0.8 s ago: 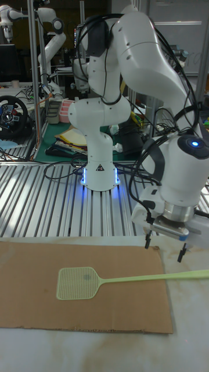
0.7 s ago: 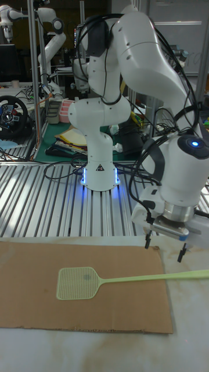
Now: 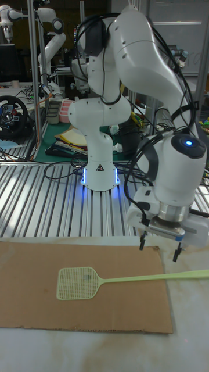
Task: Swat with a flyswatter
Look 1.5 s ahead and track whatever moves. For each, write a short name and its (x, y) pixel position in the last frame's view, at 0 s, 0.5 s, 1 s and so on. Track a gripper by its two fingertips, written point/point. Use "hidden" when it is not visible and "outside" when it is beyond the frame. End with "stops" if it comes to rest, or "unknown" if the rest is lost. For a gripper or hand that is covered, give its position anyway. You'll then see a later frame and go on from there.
robot gripper: (141, 249)/(175, 261) (135, 252)/(169, 262) (129, 255)/(164, 264) (126, 257)/(160, 264)

